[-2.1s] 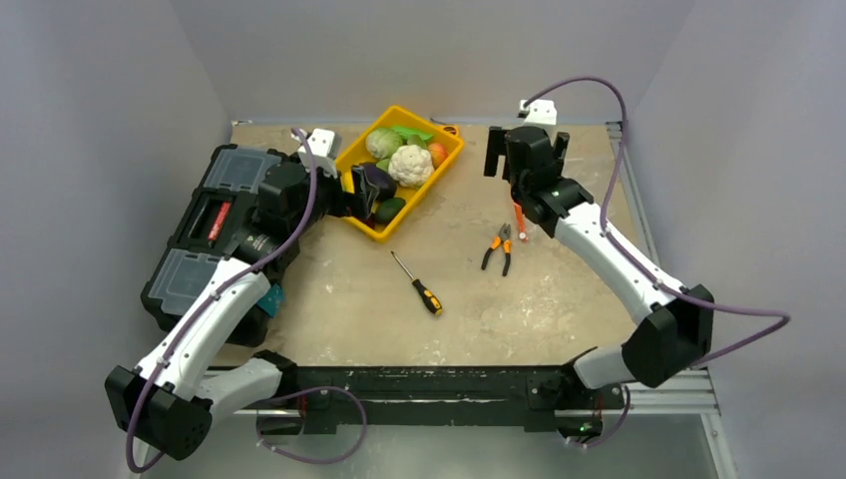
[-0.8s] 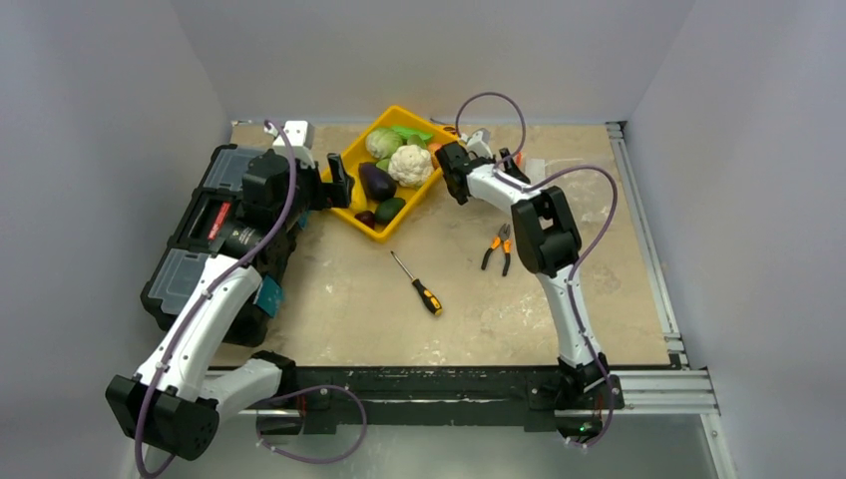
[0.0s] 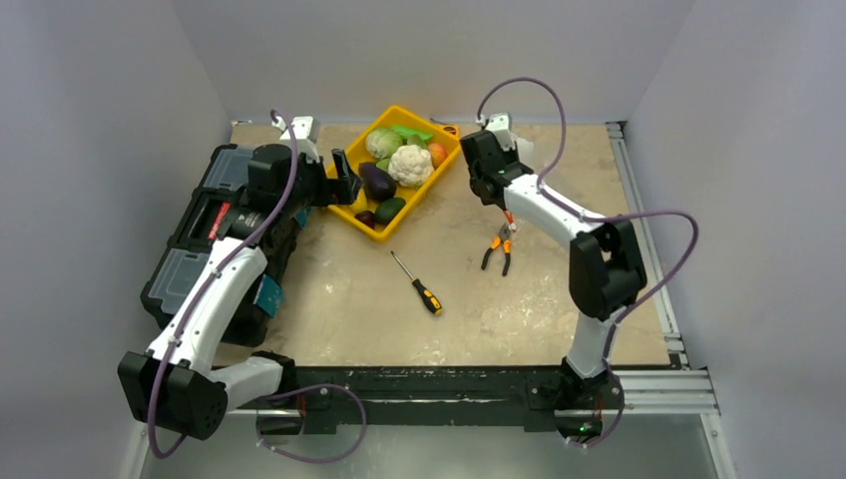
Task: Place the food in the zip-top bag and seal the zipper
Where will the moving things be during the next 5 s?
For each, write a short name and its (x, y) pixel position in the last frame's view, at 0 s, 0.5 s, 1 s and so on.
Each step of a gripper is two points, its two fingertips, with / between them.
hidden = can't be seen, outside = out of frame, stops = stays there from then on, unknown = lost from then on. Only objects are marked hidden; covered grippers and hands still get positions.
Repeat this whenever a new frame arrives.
clear zip-top bag with orange zipper: (524, 187) (483, 194) (455, 203) (446, 207) (438, 211) (434, 213) (438, 221) (441, 217) (449, 207) (456, 197) (462, 189)
robot's left gripper: (324, 179)/(361, 180) (374, 194)/(400, 192) (401, 205)/(422, 203) (401, 212)/(423, 213) (398, 210)/(399, 210) (402, 217)/(403, 218) (405, 221)/(406, 221) (395, 225)/(413, 223) (354, 182)/(388, 184) (341, 193)/(376, 193) (355, 194)/(388, 193)
robot's right gripper: (520, 173)/(521, 173) (490, 180)/(492, 180) (452, 195)/(453, 195) (425, 205)/(426, 205) (420, 213)/(421, 213) (464, 205)/(465, 205) (462, 215)/(463, 215) (457, 215)/(458, 215) (469, 199)/(470, 199) (473, 196)/(475, 195) (482, 178)/(484, 177)

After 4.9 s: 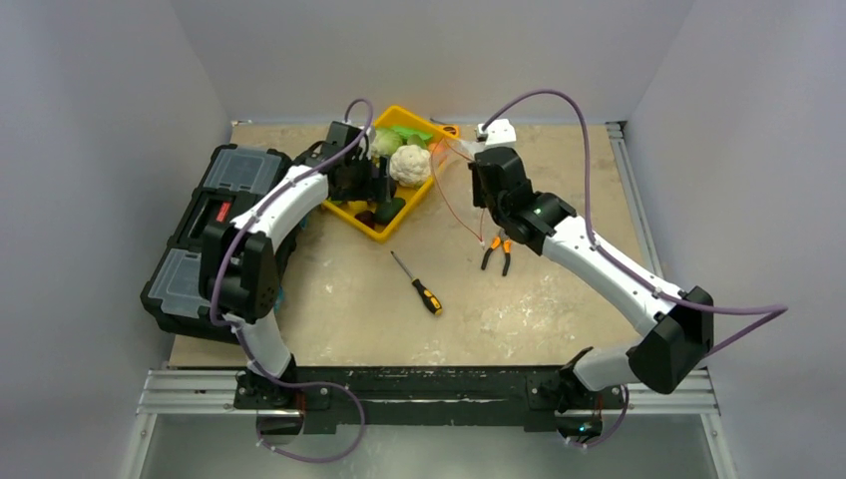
clear zip-top bag with orange zipper: (463, 189) (459, 187) (458, 187) (456, 188) (456, 188) (456, 188) (453, 192) (449, 196) (434, 206) stops
purple eggplant: (377, 180) (377, 180) (377, 180) (376, 180) (371, 178) (363, 174) (375, 200) (389, 227) (414, 241) (418, 243) (412, 239)
robot's left gripper: (356, 198)/(388, 199) (363, 184)/(392, 165) (374, 203)/(390, 175) (374, 201)/(390, 174) (374, 193)/(385, 173) (366, 192)/(382, 174) (361, 210)/(382, 198) (367, 256)/(386, 257) (398, 271)/(416, 266) (393, 266)/(411, 261) (386, 262)/(405, 257)
robot's right gripper: (482, 180)/(483, 180) (478, 180)/(480, 180) (475, 180)/(477, 180) (473, 183)/(474, 182) (473, 183)/(474, 182) (474, 184)/(475, 184) (478, 188)/(480, 188) (474, 183)/(476, 183) (447, 193)/(449, 192) (453, 195)/(455, 194) (453, 196)/(455, 196)

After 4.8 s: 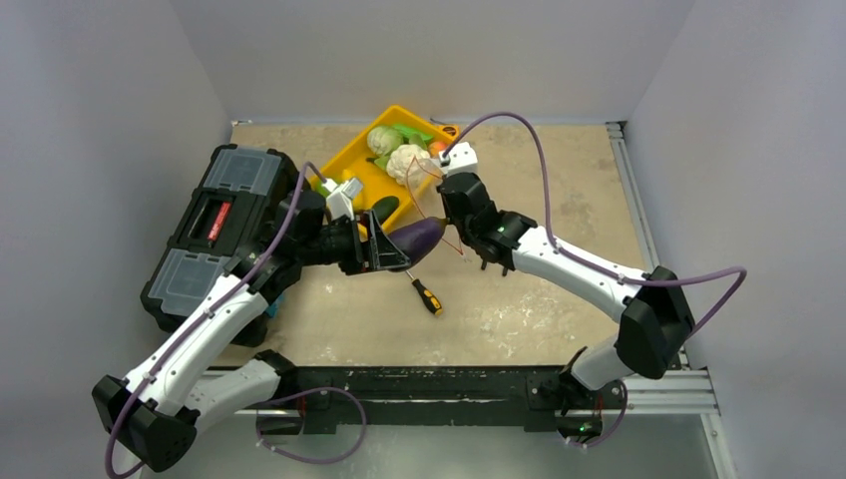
clear zip-top bag with orange zipper: (439, 206) (438, 207) (438, 208) (430, 226) (428, 233) (440, 222) (443, 222) (449, 218) (456, 230) (462, 246) (462, 249)
purple eggplant: (414, 241) (409, 236) (405, 232) (411, 223) (418, 227) (448, 237) (451, 238) (453, 243) (463, 261) (482, 268) (483, 269)
robot's left gripper: (389, 264)/(407, 259) (383, 258)/(402, 253) (381, 256)/(401, 250) (397, 247)/(418, 235) (403, 239)/(427, 224) (403, 236)/(427, 222) (405, 248)/(428, 239) (446, 228)/(447, 228) (441, 254)/(442, 253) (444, 269)/(445, 268) (439, 243)/(440, 243)
robot's right gripper: (454, 196)/(456, 196) (460, 193)/(461, 193) (453, 197)/(454, 196) (436, 222)/(438, 221) (435, 220)/(437, 219) (452, 205)/(453, 205) (457, 199)/(458, 199) (473, 198)/(475, 198) (479, 204)/(481, 204) (476, 206)/(477, 206) (475, 188)/(476, 188)

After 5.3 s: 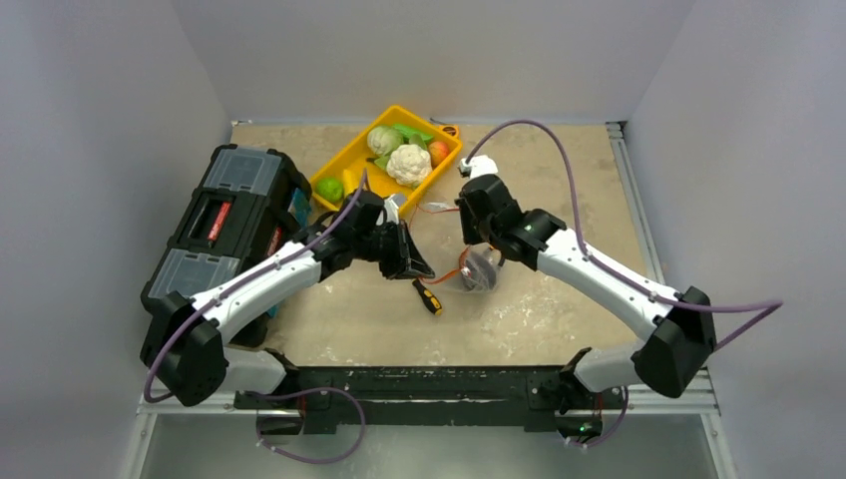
clear zip-top bag with orange zipper: (460, 247) (455, 242) (463, 237) (473, 230) (489, 230) (505, 229) (521, 229) (521, 233) (508, 234) (493, 237) (478, 241)
purple eggplant: (478, 269) (464, 258) (468, 252) (474, 244) (491, 243) (507, 243) (524, 242) (525, 245) (513, 249) (497, 254) (478, 259)
dark green avocado: hidden (385, 209) (385, 209) (385, 209) (385, 209) (385, 209) (385, 209) (379, 212) (388, 193) (413, 198) (451, 223)
robot's left gripper: (433, 274)/(434, 273) (426, 265)/(427, 264) (421, 264)/(433, 258) (368, 244)/(391, 238) (364, 216)/(391, 211) (366, 200)/(391, 195) (373, 197)/(394, 200) (375, 212)/(394, 215) (379, 178)/(397, 179) (434, 219)/(441, 231) (459, 215)/(466, 237)
robot's right gripper: (466, 224)/(468, 223) (482, 211)/(483, 211) (480, 215)/(482, 215) (496, 208)/(498, 208) (528, 206)/(530, 206) (551, 210)/(553, 210) (552, 209)/(554, 209) (550, 211)/(552, 211) (539, 212)/(541, 212) (512, 215)/(514, 215) (495, 217)/(497, 217)

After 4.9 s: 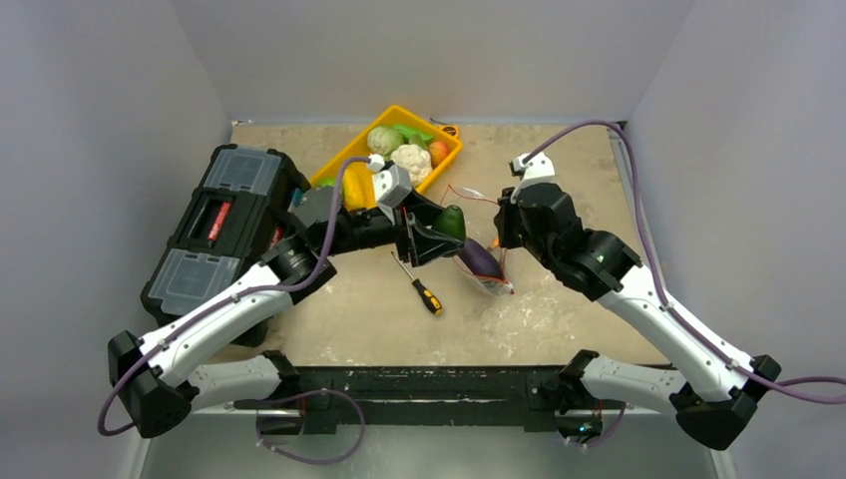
clear zip-top bag with orange zipper: (478, 241) (477, 242) (477, 243) (476, 243) (488, 251) (499, 258) (510, 265) (505, 265) stops
purple eggplant: (478, 259) (477, 258) (482, 259) (486, 259) (502, 268) (518, 277) (533, 285) stops
dark green avocado: (449, 226) (465, 203) (465, 227) (464, 251) hidden hidden hidden hidden hidden hidden hidden
robot's left gripper: (456, 217)/(463, 240) (472, 192)/(481, 216) (464, 176)/(483, 210) (441, 177)/(468, 214) (361, 203)/(399, 212) (358, 233)/(397, 236) (356, 214)/(395, 217) (347, 203)/(382, 208) (348, 209)/(377, 215) (351, 214)/(372, 218) (359, 206)/(376, 208)
robot's right gripper: (496, 218)/(498, 218) (490, 217)/(492, 217) (490, 216)/(492, 216) (492, 216)/(493, 216) (505, 213)/(507, 213) (550, 213)/(552, 213) (503, 241)/(504, 241) (496, 239)/(498, 239) stops

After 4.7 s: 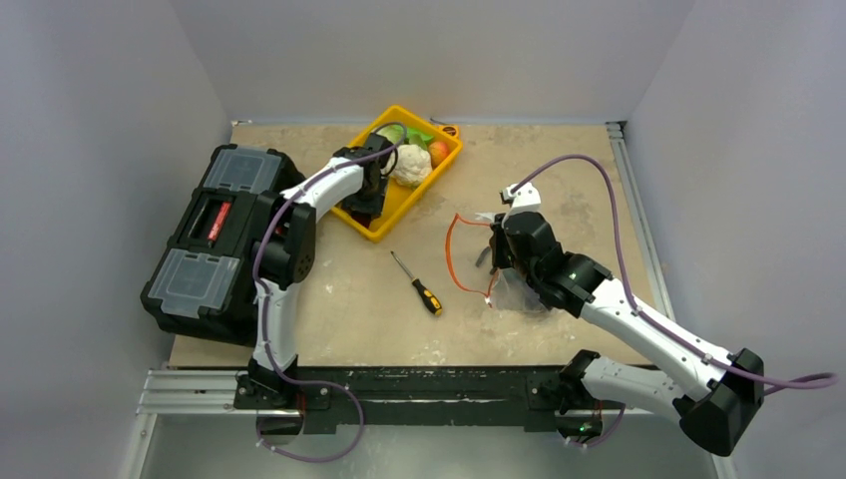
small dark red fruit: (361, 216) (378, 222) (407, 258) (435, 261) (457, 257) (474, 252) (482, 256) stops
robot's left gripper: (353, 214)/(370, 218) (367, 206)/(385, 206) (395, 254)/(407, 252) (427, 255)/(439, 258) (446, 250)/(459, 252) (465, 244)/(479, 245) (462, 242)/(487, 244) (432, 237)/(458, 241) (348, 212)/(387, 207) (338, 201)/(375, 198) (336, 202)/(366, 198)

